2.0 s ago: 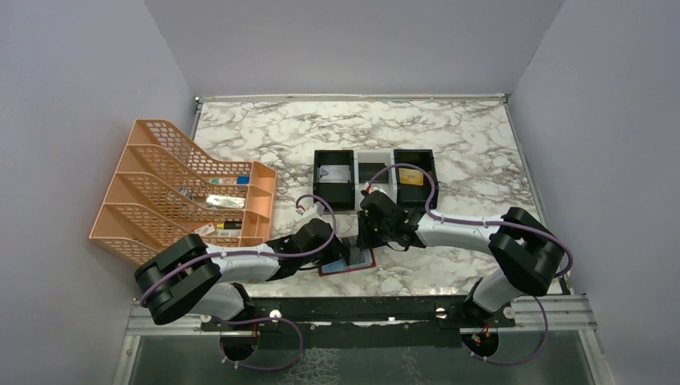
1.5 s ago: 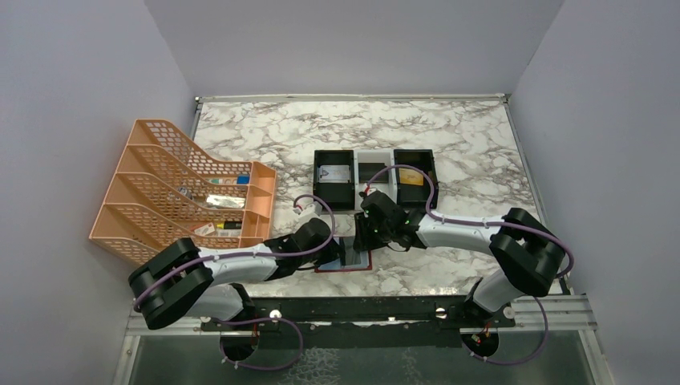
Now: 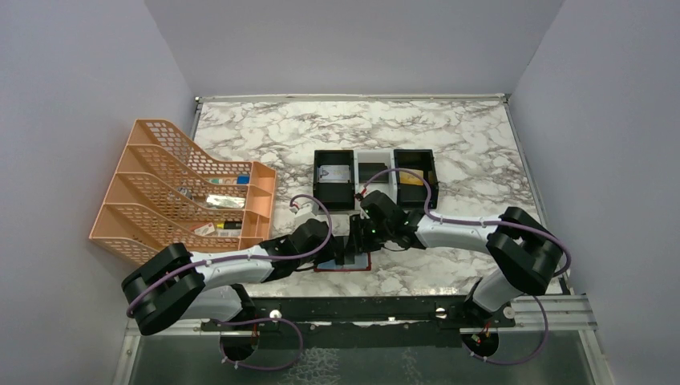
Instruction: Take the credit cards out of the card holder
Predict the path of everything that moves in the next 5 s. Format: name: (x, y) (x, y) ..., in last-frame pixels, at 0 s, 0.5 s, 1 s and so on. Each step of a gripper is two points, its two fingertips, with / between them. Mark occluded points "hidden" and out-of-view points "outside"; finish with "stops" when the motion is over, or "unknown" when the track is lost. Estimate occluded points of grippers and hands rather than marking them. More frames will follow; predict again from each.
black credit card: (345, 251) (343, 251) (341, 251) (341, 251) (338, 250) (331, 246) (331, 235) (339, 221) (350, 215) (356, 213) (360, 213)
robot's left gripper: (335, 250)/(342, 248) (335, 249)/(341, 247) (333, 253)/(336, 251) (338, 255)/(340, 254) (340, 251)/(340, 251) (329, 246)/(329, 246) (328, 239)/(328, 239) (339, 223)/(339, 223) (354, 215)/(354, 215) stops
robot's right gripper: (347, 252)/(353, 251) (345, 252)/(351, 251) (345, 250)/(351, 251) (345, 250)/(350, 251) (346, 250)/(352, 250) (347, 238)/(360, 237) (374, 207)/(391, 208) (379, 203)/(391, 203) (372, 214)/(376, 212) (370, 211)/(371, 209) (368, 212)/(367, 212)

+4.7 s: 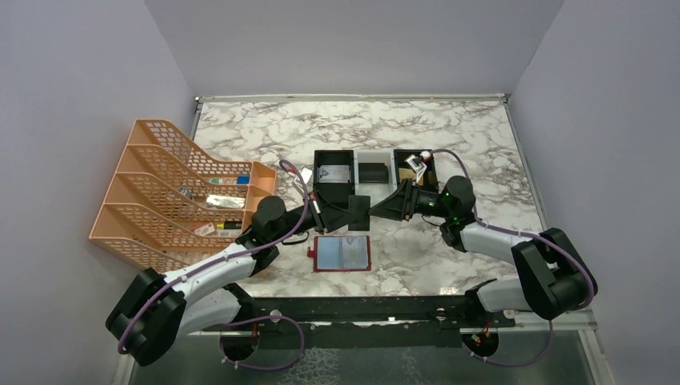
black credit card: (359, 213) (360, 213) (360, 213) (360, 214) (361, 213) (370, 201) hidden hidden hidden hidden hidden
robot's left gripper: (357, 216)/(357, 216) (358, 217)/(358, 217) (358, 217)/(358, 217) (358, 218)/(358, 218) (354, 220)/(357, 220) (330, 217)/(347, 216) (300, 215)/(328, 217) (296, 216)/(324, 220) (289, 214)/(318, 217) stops
robot's right gripper: (370, 211)/(370, 211) (363, 213)/(363, 213) (362, 214)/(362, 214) (360, 213)/(360, 213) (361, 213)/(361, 213) (370, 201)/(370, 201) (388, 191)/(388, 191) (370, 187)/(370, 187) (371, 166)/(371, 166) stops

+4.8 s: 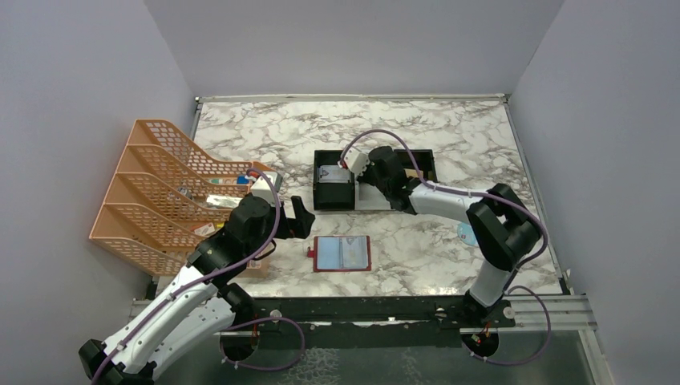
robot's left gripper: (285, 213)/(314, 216) (285, 213)/(314, 215) (285, 213)/(314, 215) (286, 214)/(315, 216) (286, 214)/(315, 216) (288, 216)/(317, 218) (289, 217)/(318, 220) (297, 222)/(324, 225) (318, 239)/(341, 240) (317, 246)/(338, 247) (316, 252)/(327, 252)
robot's right gripper: (375, 164)/(375, 164) (373, 163)/(373, 163) (371, 166)/(372, 165) (370, 171)/(372, 165) (368, 173)/(372, 164) (367, 174)/(372, 162) (365, 176)/(372, 162) (362, 175)/(382, 162) (358, 221)/(367, 222) (358, 246)/(364, 247) (358, 252)/(363, 253)

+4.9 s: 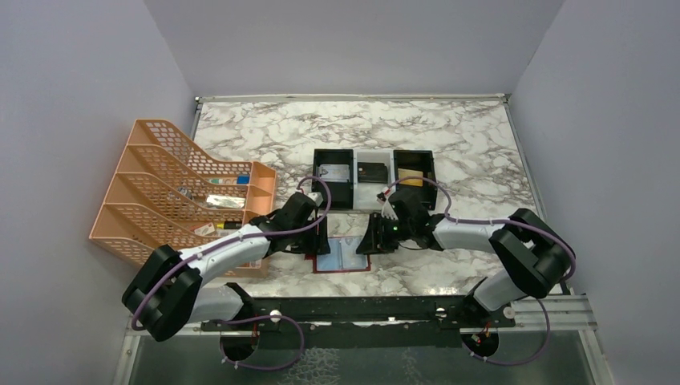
robot's left gripper: (316, 250)/(330, 251) (319, 252)/(325, 253) (319, 253)/(325, 253) (320, 253)/(325, 253) (321, 252)/(326, 253) (322, 252)/(327, 252) (319, 249)/(326, 249) (321, 244)/(330, 245) (330, 248)/(340, 248) (332, 256)/(335, 256) (331, 255)/(334, 255)
robot's right gripper: (358, 252)/(364, 253) (360, 246)/(366, 247) (359, 248)/(365, 248) (360, 249)/(365, 249) (360, 249)/(363, 249) (344, 245)/(347, 245) (338, 247)/(342, 248) (344, 248)/(349, 249) (344, 253)/(348, 254) stops

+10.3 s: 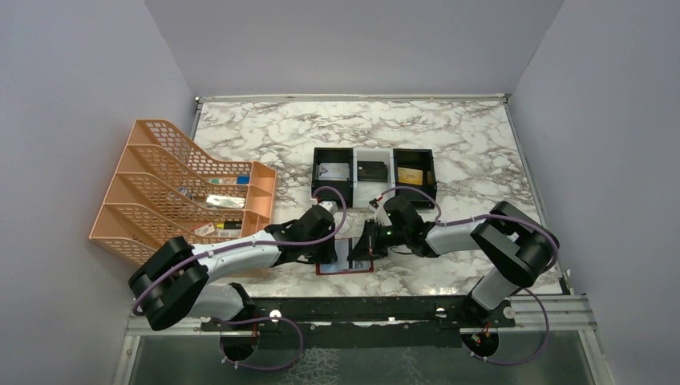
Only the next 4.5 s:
silver credit card with black stripe: (345, 253) (351, 242) (349, 234) (346, 230) (345, 229) (344, 230) (343, 230) (348, 205) (346, 185) (333, 176)
robot's left gripper: (333, 258)/(336, 258) (321, 246)/(344, 247) (329, 233)/(346, 232) (339, 229)/(345, 229) (341, 230)/(343, 231) (344, 230)/(344, 230) (343, 231)/(343, 231) (334, 220)/(346, 225) (280, 203)/(309, 201) (255, 202)/(287, 200)
robot's right gripper: (349, 258)/(349, 258) (355, 248)/(355, 248) (352, 239)/(352, 239) (348, 237)/(348, 237) (349, 235)/(349, 235) (350, 235)/(350, 234) (348, 231)/(348, 231) (348, 208)/(348, 208) (354, 173)/(354, 173) (341, 167)/(341, 167)

